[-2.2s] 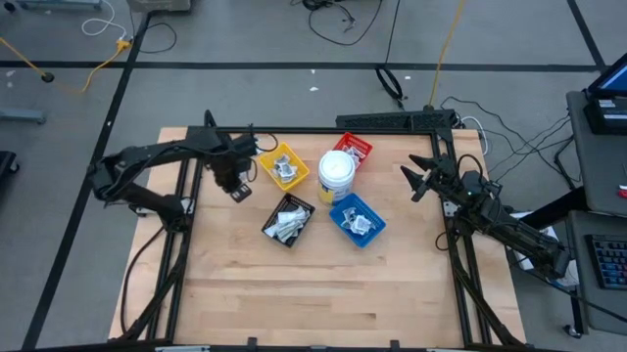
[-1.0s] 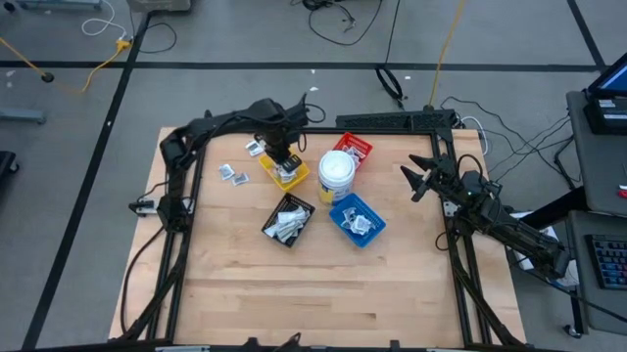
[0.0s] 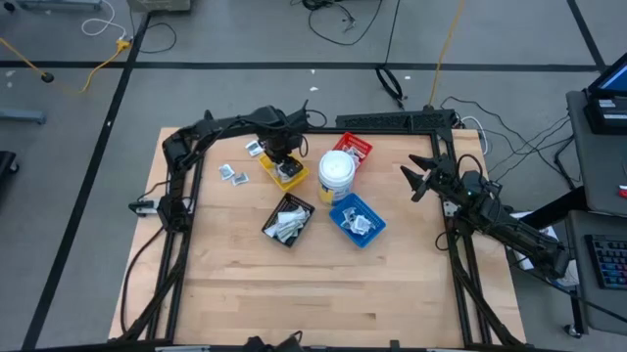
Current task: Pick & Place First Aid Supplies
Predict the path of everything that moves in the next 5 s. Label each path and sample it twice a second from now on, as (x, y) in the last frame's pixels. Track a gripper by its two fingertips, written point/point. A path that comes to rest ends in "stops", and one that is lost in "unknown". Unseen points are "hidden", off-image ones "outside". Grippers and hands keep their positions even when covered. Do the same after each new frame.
small white packet: (240, 179) (240, 179) (240, 179) (240, 179) (240, 179) hidden hidden hidden (252, 166) (271, 161) (275, 163)
robot's left gripper: (278, 164)/(287, 173) (271, 159)/(277, 170) (242, 161)/(248, 174) (231, 167)/(237, 178) (239, 175)/(245, 186) (241, 184)/(242, 186) (228, 187)/(229, 188) (228, 180)/(228, 180) (258, 163)/(258, 163) (272, 159)/(272, 159) (281, 167)/(281, 167)

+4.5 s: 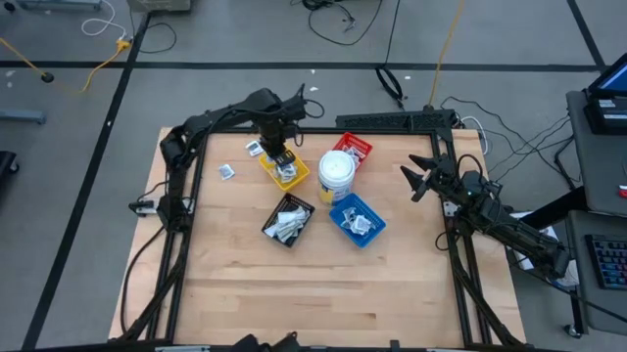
robot's left gripper: (272, 159)/(272, 159) (281, 167)/(281, 167) (278, 162)/(283, 170) (269, 153)/(281, 158) (254, 151)/(266, 154) (223, 159)/(236, 161) (213, 168)/(227, 169) (220, 175)/(233, 174) (227, 175)/(234, 175) (229, 173)/(230, 173) (230, 165)/(230, 165)

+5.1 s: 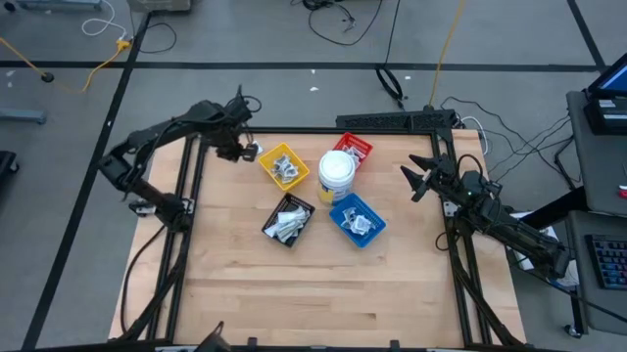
robot's left gripper: (234, 163)/(235, 163) (265, 153)/(265, 154) (274, 158)/(274, 158) (274, 164)/(277, 166) (271, 160)/(281, 167) (269, 150)/(278, 158) (251, 135)/(262, 140) (243, 138)/(254, 143) (247, 147)/(257, 151) (250, 149)/(251, 149) (242, 140)/(242, 140)

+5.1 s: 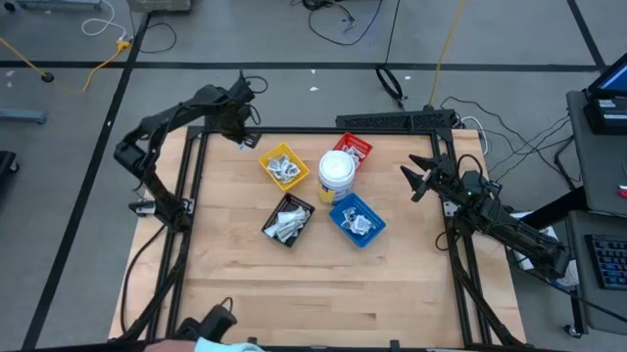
white and blue packet: (242, 143) (262, 158) (282, 166) (284, 167) stops
robot's left gripper: (241, 143)/(241, 143) (261, 153)/(261, 153) (279, 156)/(279, 157) (276, 167)/(277, 168) (276, 156)/(284, 164) (274, 132)/(287, 143) (266, 133)/(277, 145) (247, 157)/(256, 169) (245, 170)/(253, 179) (242, 168)/(249, 178) (236, 161)/(242, 174)

